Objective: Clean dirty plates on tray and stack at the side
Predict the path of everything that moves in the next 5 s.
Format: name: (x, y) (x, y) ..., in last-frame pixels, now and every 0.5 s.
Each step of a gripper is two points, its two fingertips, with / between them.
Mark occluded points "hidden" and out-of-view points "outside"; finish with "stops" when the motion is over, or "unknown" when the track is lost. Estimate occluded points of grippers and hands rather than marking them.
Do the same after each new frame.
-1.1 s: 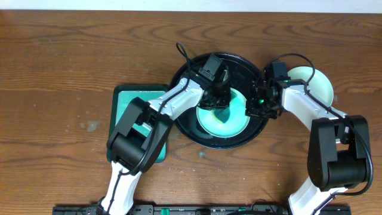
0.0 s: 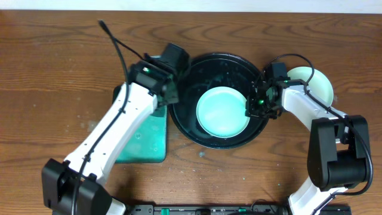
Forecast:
mint green plate: (223, 112) (205, 100) (154, 97) (139, 92) (139, 81) (143, 84) (188, 76) (285, 76) (305, 88) stops
green and yellow sponge: (159, 108) (141, 119) (133, 124) stops
robot's left gripper: (157, 96)/(158, 96) (126, 112)/(141, 106) (98, 103)/(124, 93) (93, 109)/(120, 100) stops
robot's right gripper: (247, 114)/(247, 114) (244, 106)/(244, 106) (176, 82)/(176, 82) (165, 80)/(165, 80) (164, 76)/(164, 76) (167, 78)/(167, 78) (217, 68)/(217, 68) (337, 99)/(337, 99) (283, 74)/(295, 80) (231, 96)/(254, 88) (265, 116)/(298, 107)

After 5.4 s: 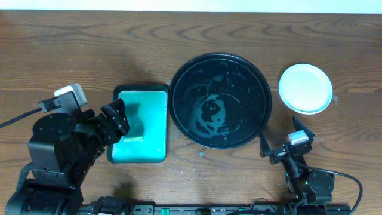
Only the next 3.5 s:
robot's left gripper: (94, 111)/(121, 101) (94, 111)/(121, 101) (88, 98)/(115, 88) (93, 111)/(118, 108) (101, 125)/(124, 120) stops

